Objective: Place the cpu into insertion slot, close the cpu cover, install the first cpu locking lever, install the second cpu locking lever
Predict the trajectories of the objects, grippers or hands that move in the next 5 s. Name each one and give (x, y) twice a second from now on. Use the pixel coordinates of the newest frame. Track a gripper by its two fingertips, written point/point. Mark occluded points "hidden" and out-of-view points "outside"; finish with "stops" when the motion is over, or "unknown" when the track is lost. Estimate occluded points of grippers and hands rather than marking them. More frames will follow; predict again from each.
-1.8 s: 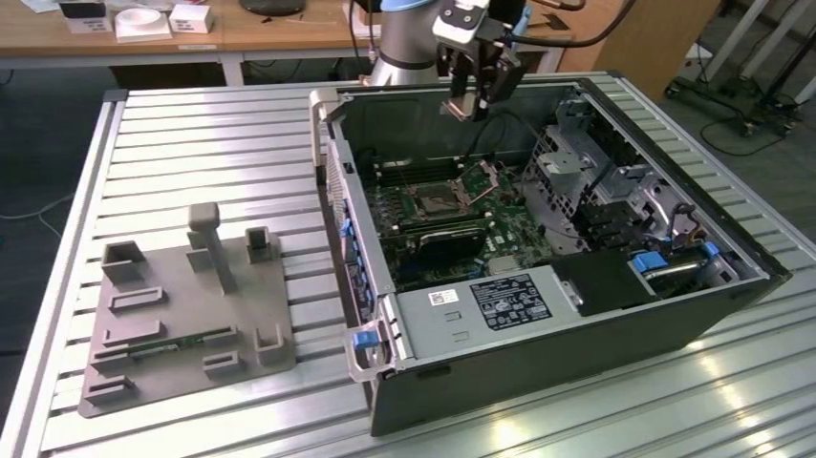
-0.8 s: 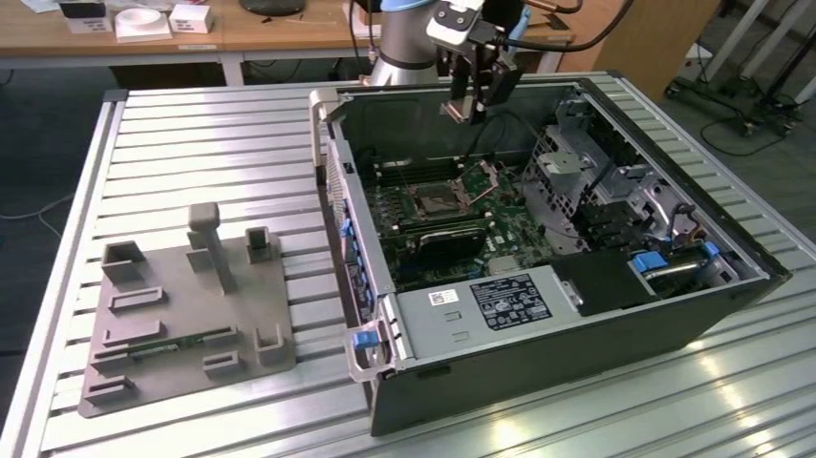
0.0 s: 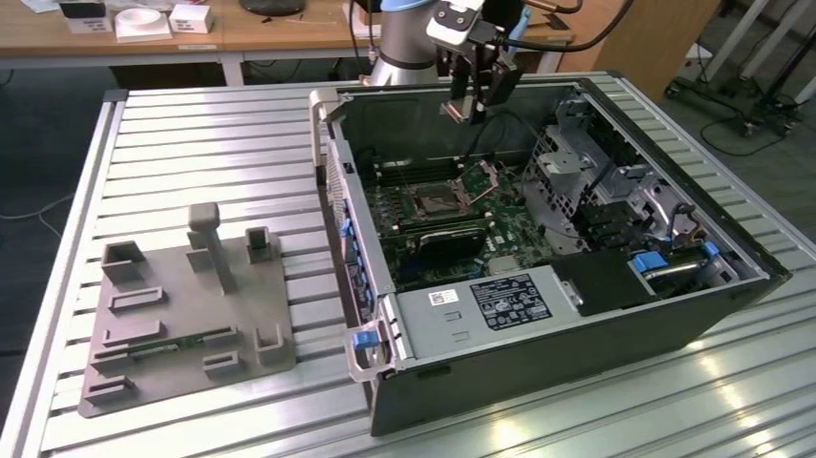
cpu with gray grip block: (459, 108) (458, 111) (458, 114) (457, 117) (456, 120) (456, 122) (455, 123) (455, 123) (455, 123) (451, 134) (445, 137)
gripper: (476, 129)/(459, 109) (476, 129)/(459, 109) (475, 133)/(459, 113) (473, 138)/(458, 118) (472, 141)/(458, 121) (473, 145)/(458, 124) (472, 146)/(458, 125) (472, 146)/(458, 125) (472, 146)/(458, 125) (468, 155)/(456, 134) (461, 160)/(449, 139)

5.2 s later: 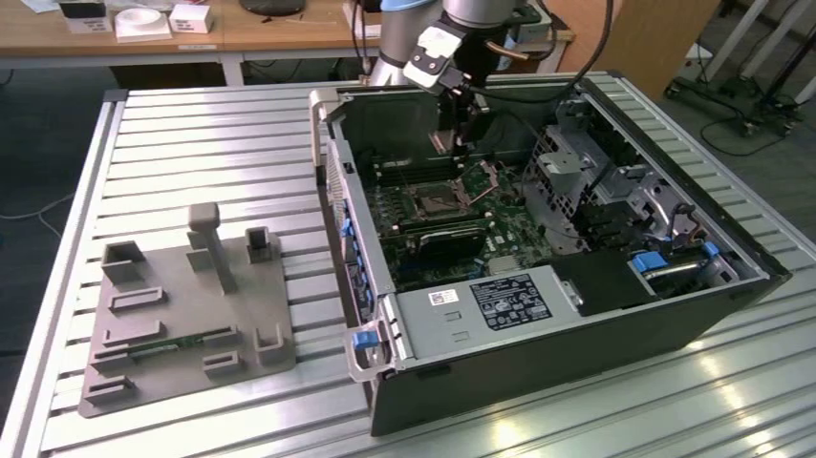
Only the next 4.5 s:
cpu with gray grip block: (442, 139) (440, 140) (438, 142) (437, 144) (436, 146) (434, 150) (433, 155) (433, 159) (433, 164) (433, 167)
gripper: (459, 160)/(447, 140) (454, 161)/(443, 141) (453, 162)/(442, 141) (453, 163)/(442, 142) (451, 166)/(440, 145) (449, 169)/(438, 149) (447, 173)/(437, 153) (447, 178)/(437, 157) (446, 182)/(437, 162) (446, 186)/(436, 166)

